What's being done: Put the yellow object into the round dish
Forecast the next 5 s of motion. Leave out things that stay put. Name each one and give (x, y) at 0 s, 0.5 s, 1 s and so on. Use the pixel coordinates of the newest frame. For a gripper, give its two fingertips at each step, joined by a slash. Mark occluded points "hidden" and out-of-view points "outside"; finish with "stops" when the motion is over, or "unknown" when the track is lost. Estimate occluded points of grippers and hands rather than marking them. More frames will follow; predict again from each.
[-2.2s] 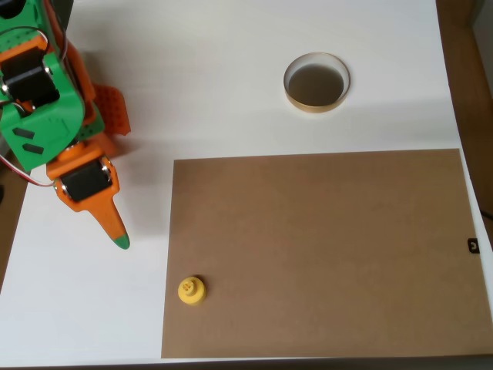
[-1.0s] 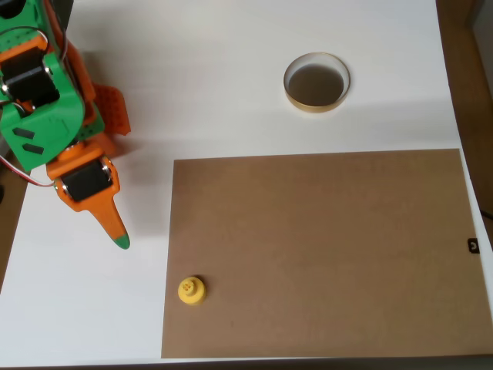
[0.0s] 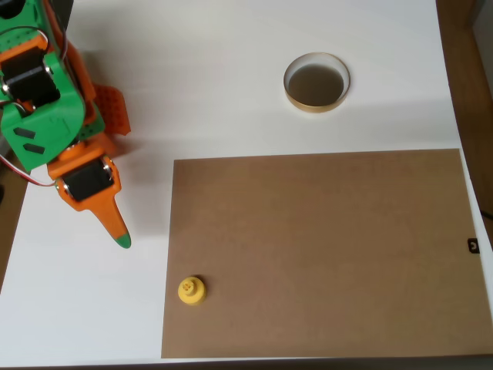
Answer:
gripper: (127, 246)/(127, 246) (127, 245)/(127, 245) (126, 246)/(126, 246) (126, 246)/(126, 246) (126, 246)/(126, 246) (126, 246)/(126, 246) (126, 246)/(126, 246) (126, 246)/(126, 246) (125, 245)/(125, 245) (131, 245)/(137, 251) (137, 254)/(138, 256)

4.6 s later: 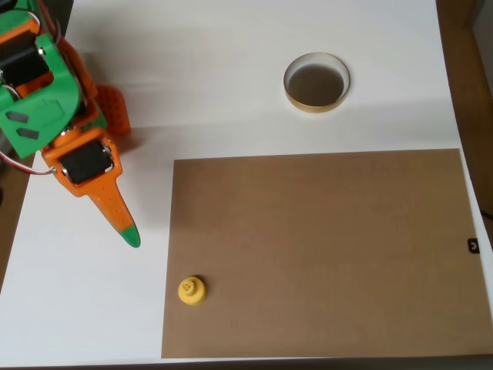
yellow plastic peg: (192, 291) (192, 291) (192, 291) (192, 291) (192, 291) (192, 291) hidden hidden (196, 271) (200, 213) (219, 151)
gripper: (131, 243)/(136, 248) (139, 256)/(140, 256) (167, 267)/(183, 289) (186, 258)/(209, 286) (173, 267)/(194, 299) (179, 279)/(200, 311) (188, 285)/(201, 304) (188, 286)/(196, 299) (193, 268)/(203, 279) (186, 222)/(197, 228) (217, 157)/(232, 157)

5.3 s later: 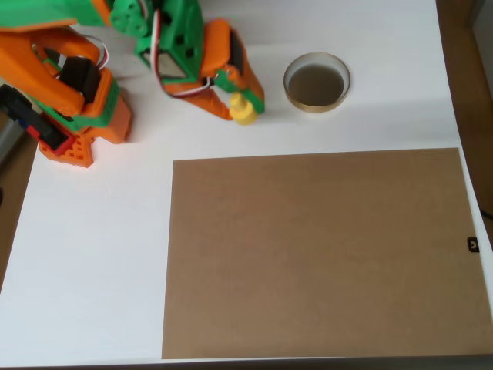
yellow plastic peg: (243, 109) (265, 72) (288, 71) (308, 70) (318, 68) (317, 65) (319, 71) (321, 76) (322, 81) stops
gripper: (238, 119)/(253, 115) (258, 85)/(273, 79) (282, 86)/(296, 80) (303, 81)/(317, 75) (308, 80)/(321, 74) (309, 78)/(323, 73) (307, 83)/(337, 73) (319, 90)/(355, 78) (271, 162)/(313, 161) (176, 251)/(200, 271) (158, 263)/(172, 283)

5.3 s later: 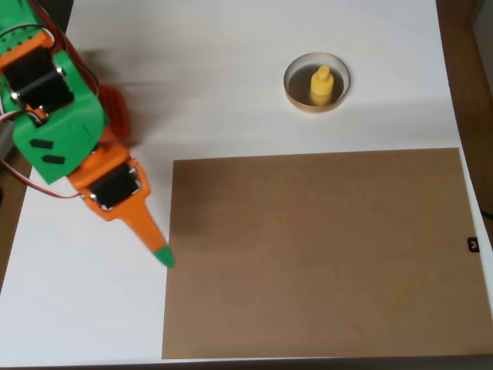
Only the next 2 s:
gripper: (156, 250)/(170, 266) (121, 256)/(124, 271) (122, 256)/(124, 274) (120, 257)/(120, 270) (119, 255)/(119, 259)

